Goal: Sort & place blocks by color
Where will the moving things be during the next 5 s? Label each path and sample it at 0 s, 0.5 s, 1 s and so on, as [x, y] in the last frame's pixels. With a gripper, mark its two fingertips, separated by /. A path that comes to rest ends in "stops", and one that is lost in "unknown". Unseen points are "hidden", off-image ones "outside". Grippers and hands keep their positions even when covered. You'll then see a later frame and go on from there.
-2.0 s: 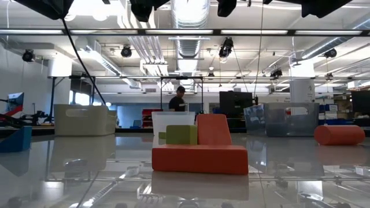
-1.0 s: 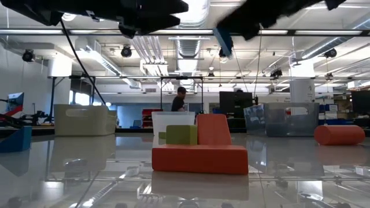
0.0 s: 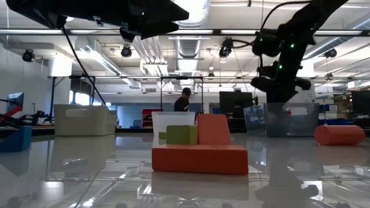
red cylinder block: [339, 135] [339, 135] [339, 135] [339, 135] [339, 135] [332, 135] [331, 135] [307, 118] [220, 30] [215, 24] [210, 18]
robot's left gripper: [176, 27]/[185, 17] [176, 28]/[185, 18] [173, 32]/[184, 21] [174, 32]/[184, 22] [174, 33]/[185, 24] [174, 34]/[185, 24] [174, 34]/[185, 24] [177, 30]/[187, 19] [184, 18]/[192, 2] [195, 12]/outside [211, 9]/outside
robot's right gripper: [270, 107]/[276, 107] [269, 112]/[277, 110] [258, 78]/[264, 82] [295, 67]/[292, 79] outside/[362, 125] [358, 132]/[340, 127] [342, 145]/[326, 138] [308, 124]/[301, 122] [212, 31]/[213, 37] [200, 16]/[201, 22] [200, 16]/[201, 23]

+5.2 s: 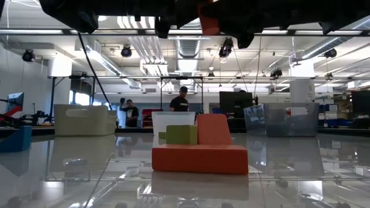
red cylinder block: [208, 16] [209, 17] [193, 25] [179, 52] [172, 84] [170, 105] [167, 120] [166, 124] stops
robot's left gripper: [213, 5]/outside [214, 3]/outside [205, 15]/[210, 9] [179, 50]/[184, 49] [173, 85]/[177, 84] [175, 103]/[180, 102] [174, 106]/[180, 106] [180, 87]/[186, 86] [189, 58]/[194, 55] [186, 26]/[189, 18] outside
robot's right gripper: [200, 16]/[201, 23] [200, 16]/[201, 25] [212, 21]/[214, 31] [238, 38]/[241, 47] [236, 51]/[239, 58] [236, 56]/[238, 62] [236, 56]/[239, 62] [236, 56]/[239, 62] [236, 56]/[240, 64] [225, 35]/[230, 47] [202, 62]/[211, 67]

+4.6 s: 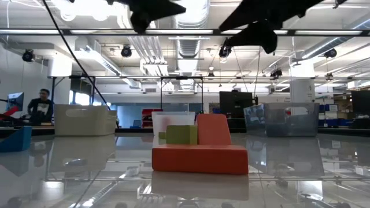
thick green block: hidden hidden hidden hidden hidden hidden hidden hidden [211, 18] [201, 3] [191, 1]
robot's left gripper: [185, 12]/[188, 1] outside outside outside outside [145, 6]/outside [145, 7]/outside [153, 10]/[155, 1] [163, 10]/outside [171, 3]/outside outside
robot's right gripper: [219, 33]/[224, 45] [200, 70]/[209, 74] [189, 102]/[200, 102] [189, 112]/[202, 112] [189, 113]/[202, 113] [192, 133]/[205, 131] [200, 127]/[207, 126] [210, 76]/[214, 77] [209, 16]/[208, 23] outside/[193, 7] outside/[183, 1]

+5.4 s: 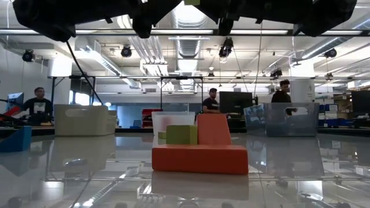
thick green block: [192, 0] [190, 3] [189, 6] [175, 21] [161, 36] [147, 51] [93, 90] hidden hidden hidden hidden
robot's left gripper: outside outside outside [196, 4]/outside [188, 20]/[191, 14] [155, 47]/[160, 45] [100, 89]/[106, 91] [92, 108]/[99, 112] [104, 96]/[112, 99] [150, 70]/[156, 68] [152, 70]/[158, 68]
robot's right gripper: outside outside/[182, 8] [181, 4]/[182, 12] [181, 5]/[182, 18] [185, 14]/[189, 29] [201, 20]/[205, 33] [204, 26]/[208, 38] [203, 29]/[207, 40] [208, 44]/[213, 55] [240, 84]/[245, 94] [291, 81]/[293, 89]

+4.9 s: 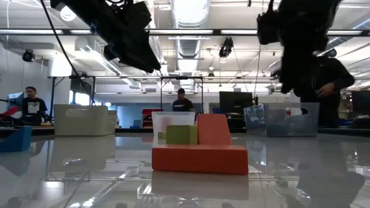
dark blue block: hidden hidden hidden hidden hidden hidden [271, 89] [263, 107] hidden hidden hidden
robot's right gripper: [282, 83]/[284, 92] [310, 90]/[314, 96] outside outside outside [331, 93]/[336, 96] [269, 88]/[273, 88] [263, 108]/[268, 108] [255, 106]/[263, 107] [246, 86]/[254, 88] [237, 55]/[242, 59]

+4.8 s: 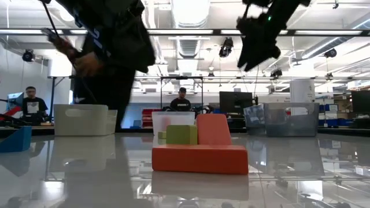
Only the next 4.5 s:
flat green block: [172, 136] [172, 136] [172, 136] [172, 136] [171, 134] [155, 105] [127, 89] [101, 98] hidden hidden
robot's left gripper: [146, 70]/[151, 63] [160, 80]/[166, 79] [169, 120]/[174, 123] [168, 134]/[172, 137] [168, 134]/[172, 136] [156, 104]/[159, 105] [125, 82]/[128, 84] [98, 97]/[104, 99] [89, 105]/[95, 108] [90, 105]/[100, 109]
robot's right gripper: [240, 66]/[246, 69] [236, 49]/[239, 54] [236, 53]/[239, 60] [238, 59]/[241, 66] stops

